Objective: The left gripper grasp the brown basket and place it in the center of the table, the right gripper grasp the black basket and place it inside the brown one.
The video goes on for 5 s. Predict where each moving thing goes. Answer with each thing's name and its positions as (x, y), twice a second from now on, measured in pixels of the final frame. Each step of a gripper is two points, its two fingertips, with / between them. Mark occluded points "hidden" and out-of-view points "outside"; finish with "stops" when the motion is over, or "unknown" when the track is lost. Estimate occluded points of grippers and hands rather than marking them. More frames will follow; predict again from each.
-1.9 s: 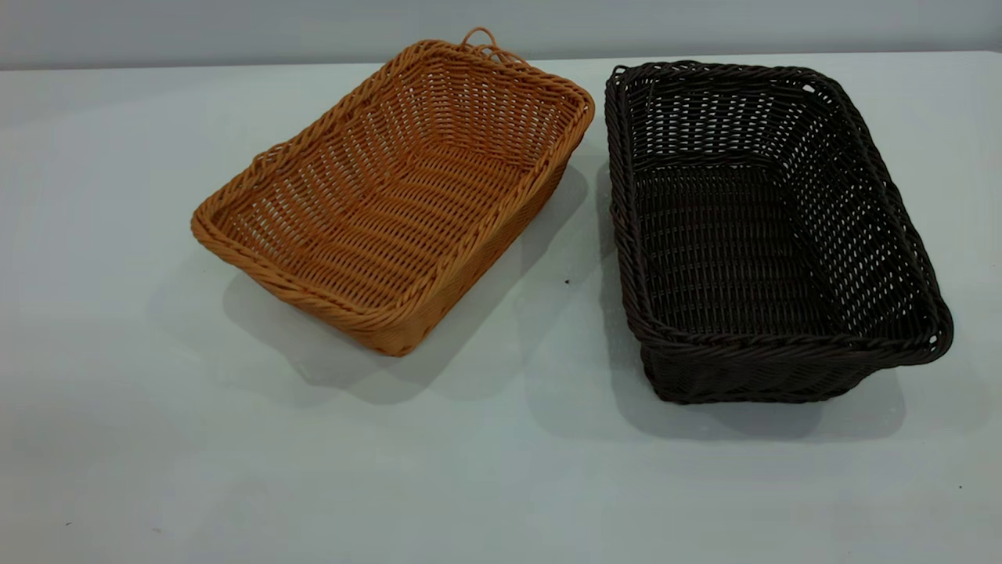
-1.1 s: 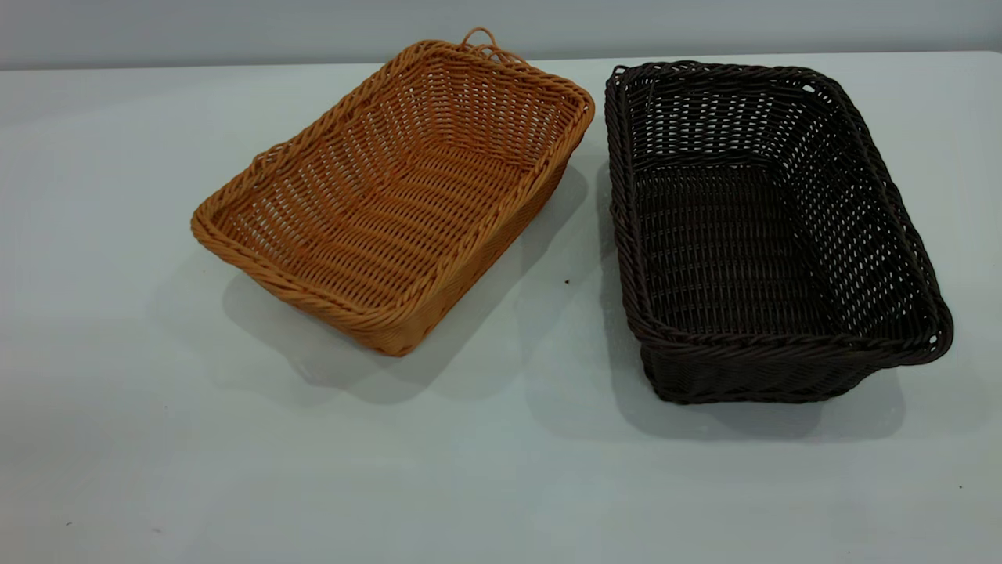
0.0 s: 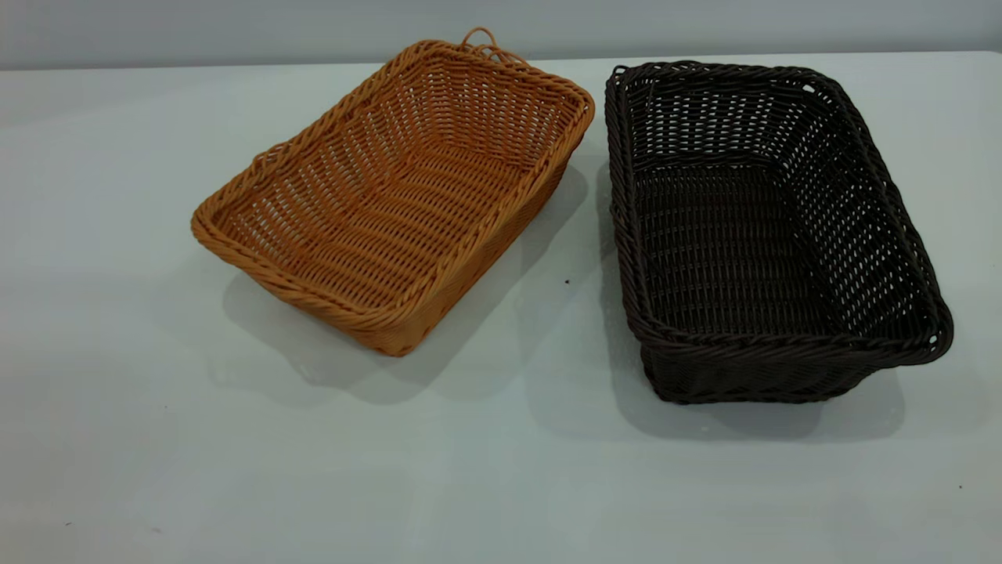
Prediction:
brown wicker basket: (398, 196) (398, 196) (398, 196) (398, 196) (398, 196) (396, 166) (393, 115) (389, 72) (380, 84) (378, 95) (414, 146)
black wicker basket: (764, 232) (764, 232) (764, 232) (764, 232) (764, 232) (764, 232) (764, 232) (764, 232) (759, 230) (728, 200) (894, 81)
left gripper: outside outside outside (297, 103)/(229, 81) (321, 134)/(256, 113) (334, 121)/(283, 102) (326, 61)/(295, 48) (319, 9)/(305, 0) (314, 15)/(299, 0) (318, 25)/(303, 8) (376, 64)/(365, 45)
right gripper: outside outside outside outside outside outside outside (754, 267)/(831, 379) (729, 300)/(788, 399) (769, 310)/(778, 343) outside

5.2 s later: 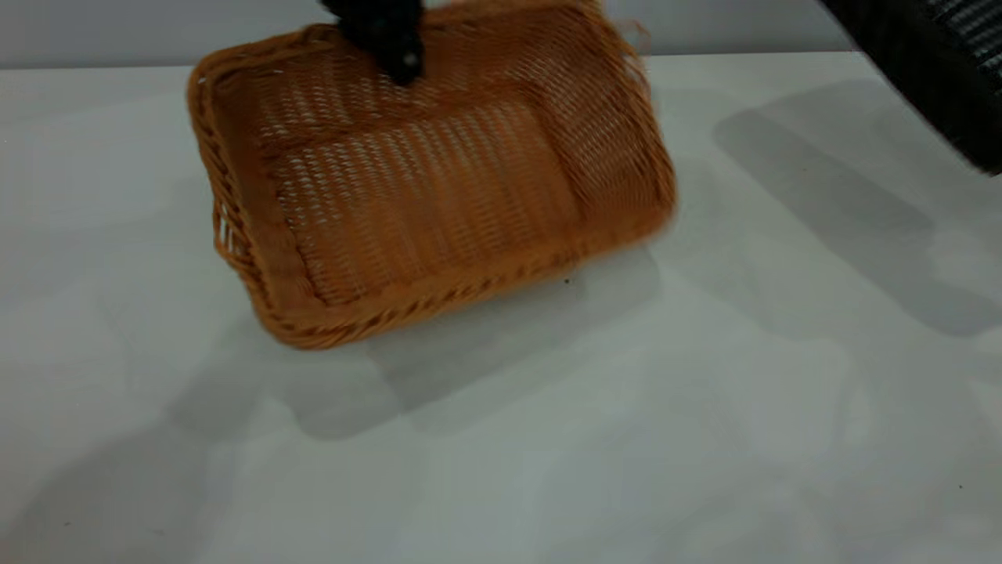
brown wicker basket: (431, 171) (544, 263) (546, 253) stops
black wicker basket: (974, 24) (986, 16) (978, 19) (937, 25) (788, 50) (612, 113) (565, 156) (556, 182) (553, 191) stops
left gripper: (404, 83)/(394, 63) (520, 175)/(514, 153) (541, 172)/(531, 151) (505, 107)/(494, 87) outside outside outside outside outside outside outside
right gripper: outside outside outside outside (896, 86)/(927, 94) (798, 107)/(831, 114) (747, 131)/(784, 141) (714, 124)/(776, 155) outside outside outside

